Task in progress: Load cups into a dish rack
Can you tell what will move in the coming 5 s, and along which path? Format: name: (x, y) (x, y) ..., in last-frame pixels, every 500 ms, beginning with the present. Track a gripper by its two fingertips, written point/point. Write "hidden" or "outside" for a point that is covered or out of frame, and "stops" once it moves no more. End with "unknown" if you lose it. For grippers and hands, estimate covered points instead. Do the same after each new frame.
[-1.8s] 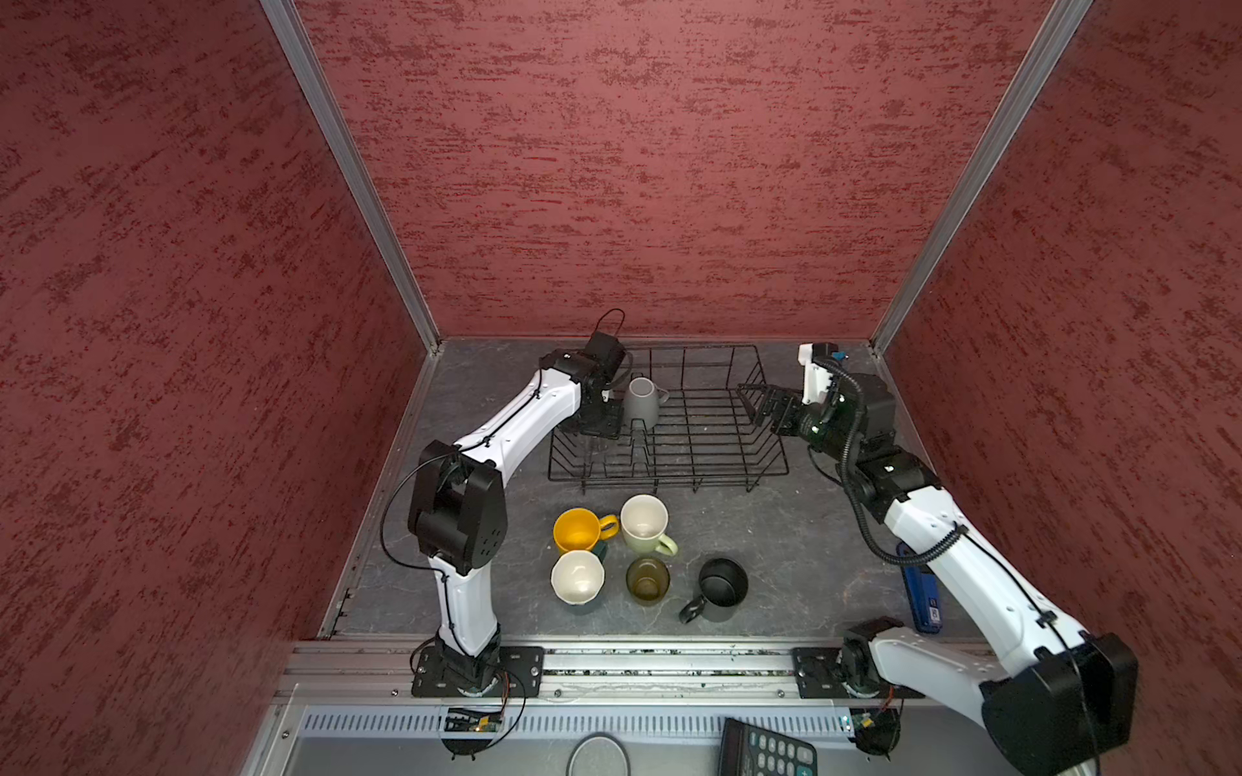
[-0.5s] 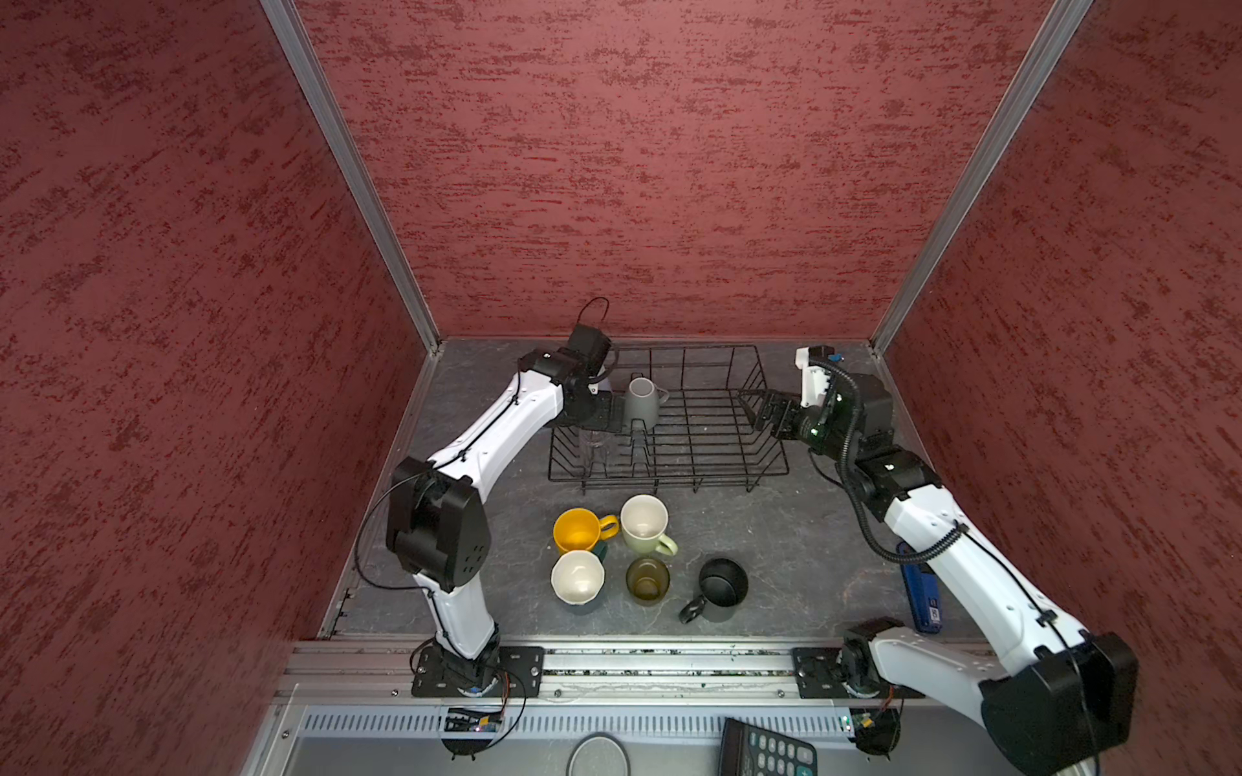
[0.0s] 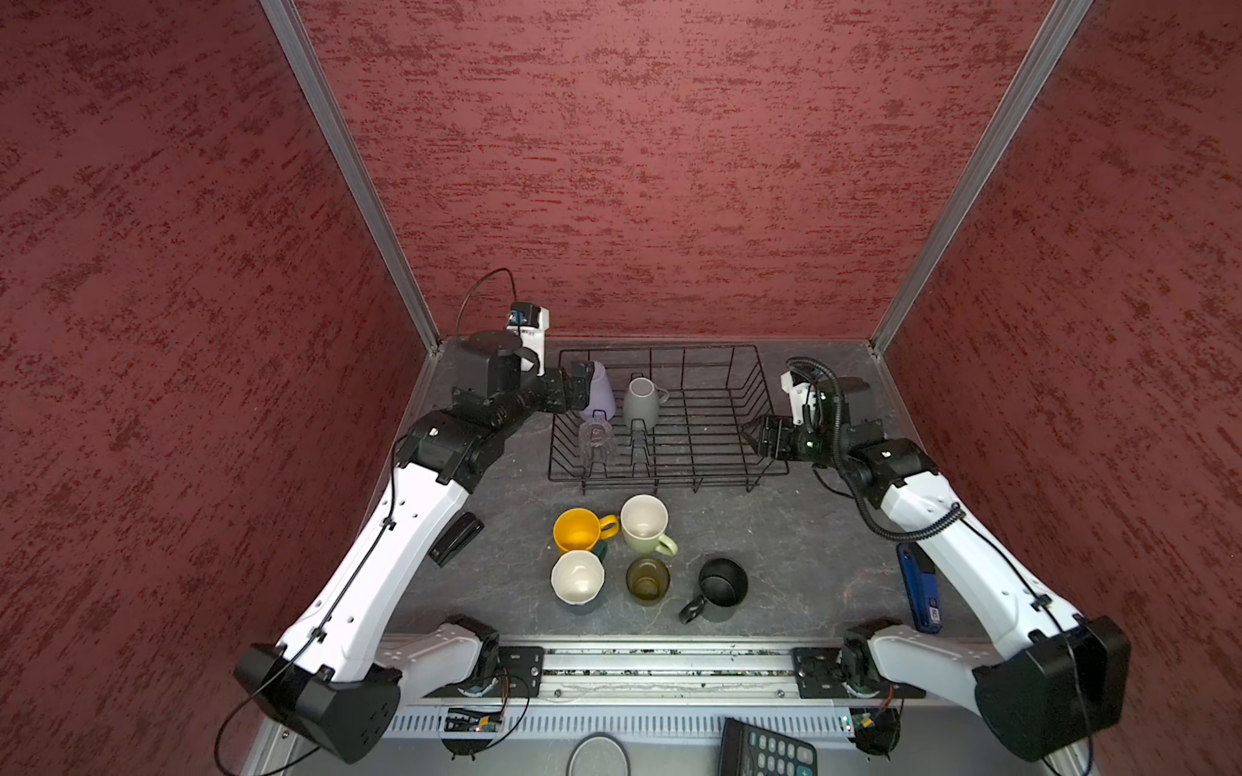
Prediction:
black mug: (720, 588) (720, 588) (720, 588) (720, 588) (720, 586) (722, 568) (726, 527) (710, 469) (693, 411) (685, 418) (676, 428)
robot's left gripper: (539, 361)/(593, 367) (521, 351)/(575, 350) (529, 350)/(582, 356) (529, 360)/(574, 360) (534, 369)/(578, 374) (533, 370)/(578, 377) (542, 379)/(588, 391) (591, 398)/(629, 436) (620, 400)/(646, 450) (636, 396)/(657, 448) (648, 397)/(665, 452)
robot's right gripper: (740, 431)/(772, 433) (733, 489)/(761, 482) (735, 554)/(759, 546) (732, 578)/(755, 571) (727, 579)/(742, 575) (741, 577)/(746, 576) (751, 526)/(756, 526) (733, 448)/(736, 449) (707, 413)/(709, 415) (698, 414)/(699, 415) (680, 429)/(681, 430)

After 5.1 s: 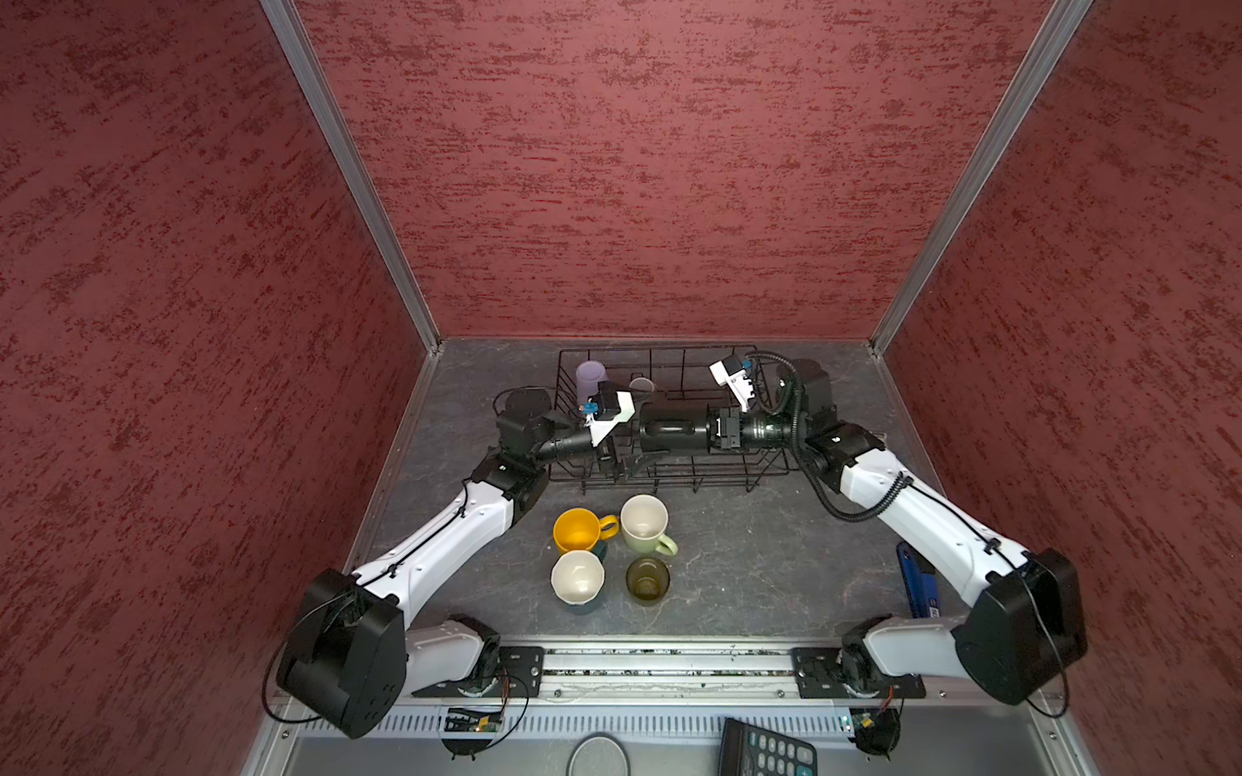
black mug: (673, 431) (671, 433) (670, 435) (670, 435) (670, 434) (670, 424) (663, 397) (655, 382) (646, 403) (644, 413) (643, 423)
robot's left gripper: (653, 396)/(668, 452) (674, 403)/(682, 461) (680, 403)/(684, 464) (680, 406)/(683, 462) (679, 407)/(683, 458) (675, 401)/(684, 449) (662, 386)/(678, 429) (635, 374)/(664, 400) (617, 391)/(652, 406) (621, 412)/(656, 430) (621, 423)/(655, 441)
robot's right gripper: (678, 431)/(679, 431) (668, 431)/(669, 431) (664, 434)/(665, 434) (662, 434)/(663, 434) (662, 435)/(662, 436) (662, 428)/(663, 430) (687, 410)/(695, 416) (752, 379)/(770, 388) (755, 383)/(776, 392) (755, 390)/(776, 399) (754, 397)/(775, 407)

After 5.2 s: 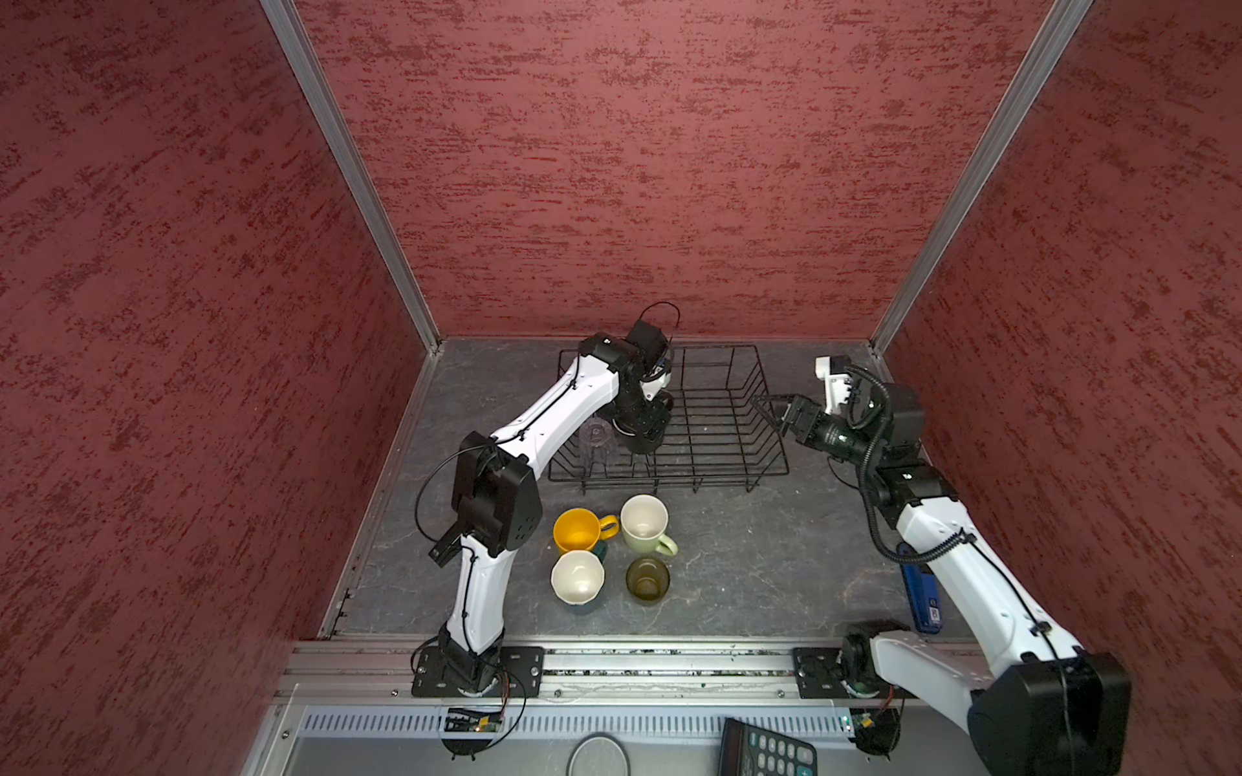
robot's left gripper: (625, 422)/(659, 440) (626, 431)/(659, 449) (626, 435)/(660, 452) (625, 444)/(657, 460) (625, 444)/(658, 460) (624, 443)/(663, 462) (622, 395)/(664, 417) (585, 349)/(633, 369) (561, 348)/(611, 359) (550, 349)/(600, 356) (542, 356)/(592, 361)
robot's right gripper: (754, 399)/(775, 409) (754, 399)/(775, 410) (754, 401)/(774, 412) (754, 400)/(774, 411) (753, 399)/(773, 411) (753, 399)/(773, 411) (763, 396)/(788, 409) (731, 428)/(761, 433) (689, 493)/(716, 492) (665, 524)/(689, 522) (655, 523)/(677, 521)

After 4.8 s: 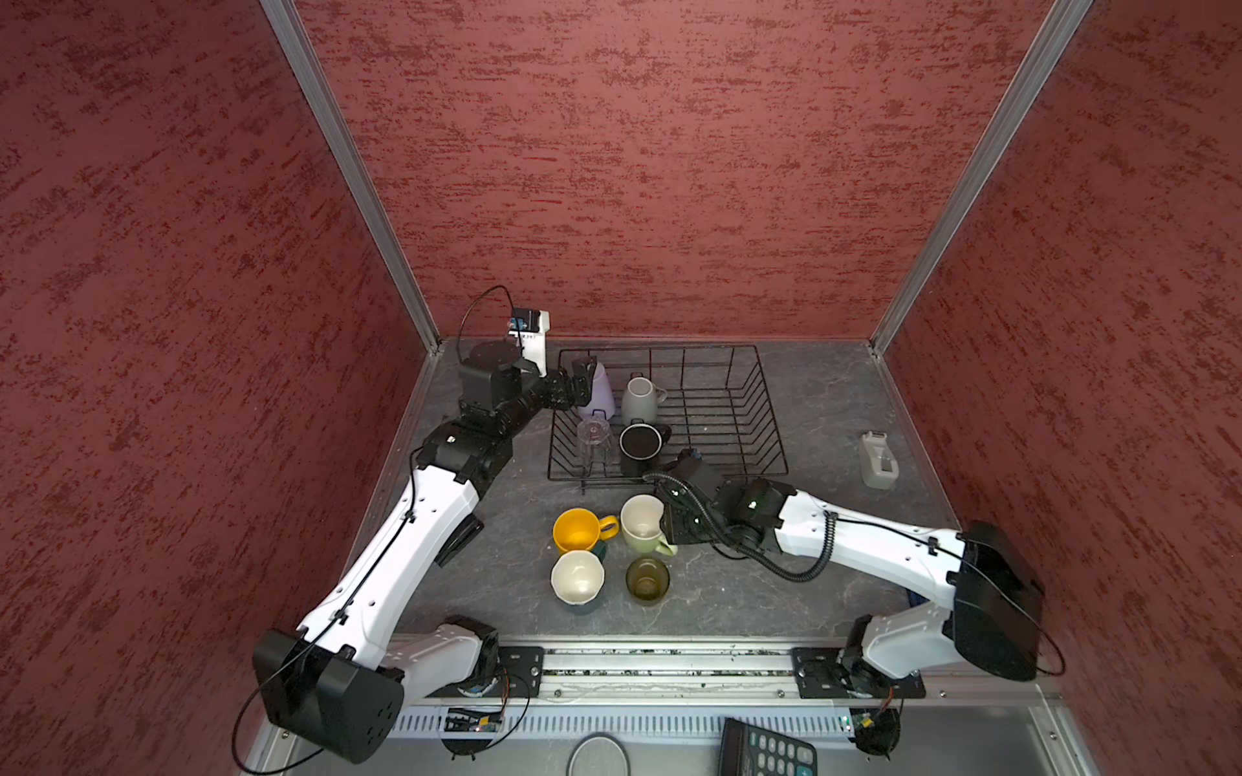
light green mug: (646, 526) (648, 527) (648, 526) (665, 521) (699, 512) (708, 454) (706, 413) (692, 408) stops
robot's left gripper: (543, 355)/(594, 360) (539, 356)/(590, 360) (536, 356)/(587, 358) (536, 357)/(586, 358) (541, 355)/(589, 359) (566, 354)/(609, 371) (620, 375)/(648, 411) (643, 387)/(661, 432) (651, 387)/(664, 437) (678, 393)/(684, 444) (690, 388)/(693, 441)
robot's right gripper: (661, 526)/(683, 525) (652, 522)/(669, 520) (661, 518)/(666, 517) (681, 515)/(684, 514) (717, 502)/(721, 500) (737, 437)/(741, 437) (727, 403)/(730, 403) (708, 398)/(710, 397) (704, 408)/(705, 407) stops

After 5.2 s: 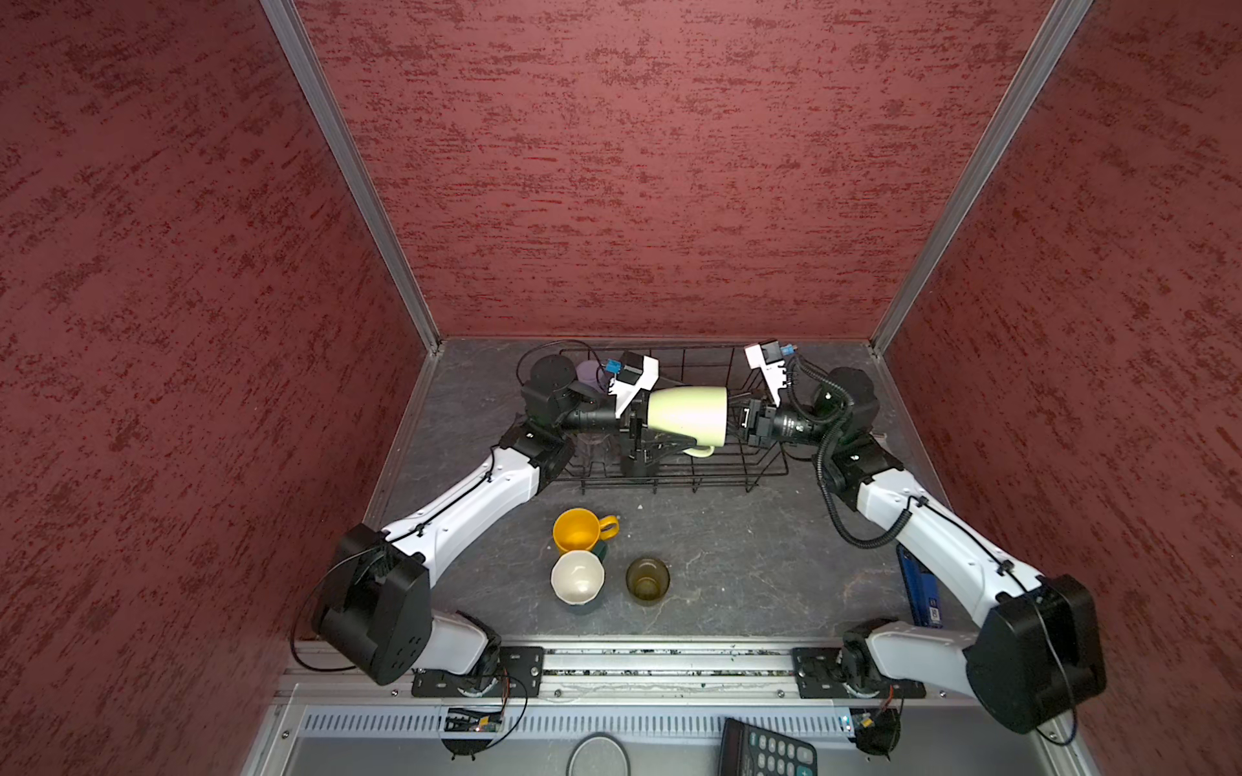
light green mug: (687, 417) (687, 417) (689, 415) (689, 412) (687, 391) (692, 364) (696, 367) (694, 382) (690, 394) (688, 404) (686, 408)
robot's left gripper: (693, 390)/(695, 442) (696, 397)/(696, 443) (697, 395)/(697, 439) (694, 394)/(698, 435) (684, 383)/(696, 417) (678, 355)/(703, 367) (679, 360)/(711, 365) (675, 378)/(709, 389) (671, 385)/(704, 397) (671, 399)/(703, 414) (667, 405)/(699, 420)
robot's right gripper: (700, 408)/(700, 407) (699, 410)/(699, 409) (698, 407)/(698, 406) (697, 405)/(698, 402) (729, 384)/(747, 384) (759, 384)/(795, 392) (767, 386)/(805, 393) (765, 396)/(803, 404) (759, 402)/(795, 412) stops

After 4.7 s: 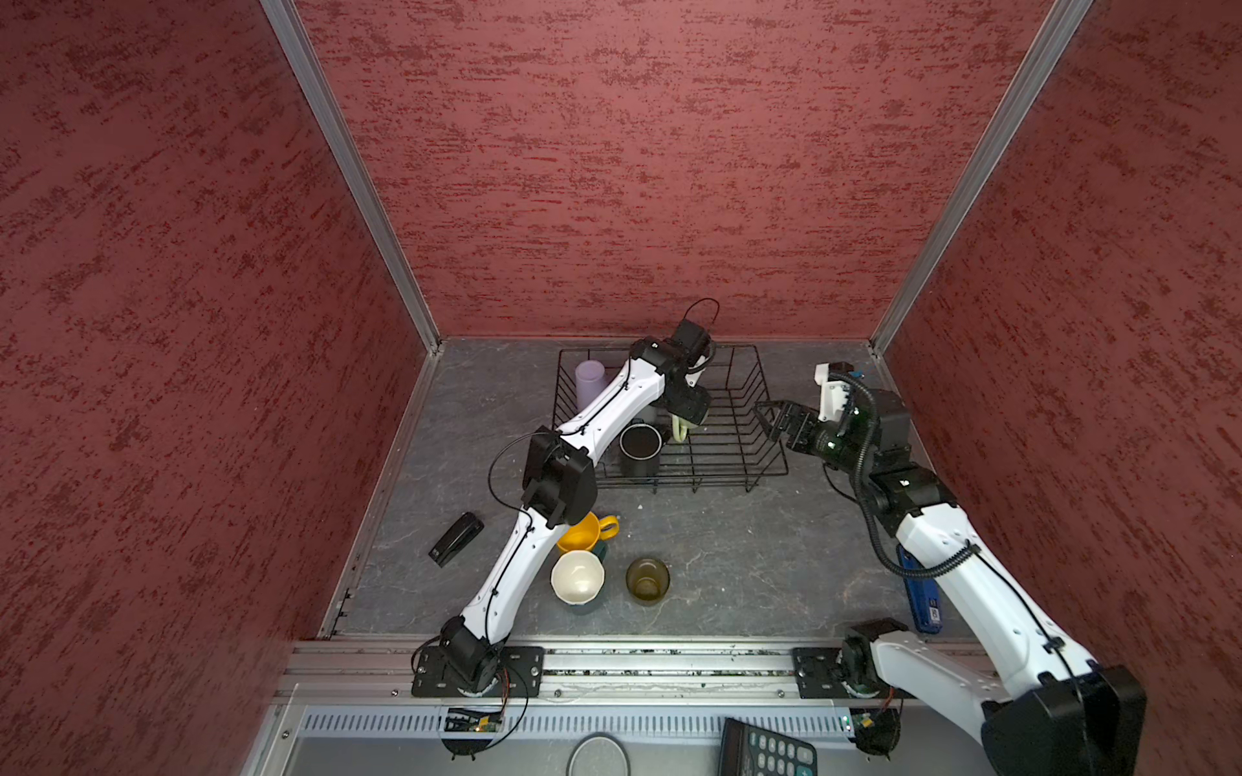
robot's left gripper: (669, 401)/(701, 416) (667, 405)/(699, 420) (666, 404)/(697, 420) (670, 406)/(702, 424) (666, 402)/(701, 423) (662, 380)/(702, 403) (633, 333)/(681, 352) (570, 333)/(617, 334) (547, 341)/(593, 337) stops
robot's right gripper: (755, 406)/(788, 416) (754, 405)/(787, 415) (754, 405)/(787, 415) (754, 406)/(787, 415) (753, 407)/(786, 417) (756, 408)/(789, 417) (744, 415)/(769, 418) (687, 502)/(711, 494) (666, 577)/(689, 565) (656, 587)/(675, 577) (662, 576)/(665, 574)

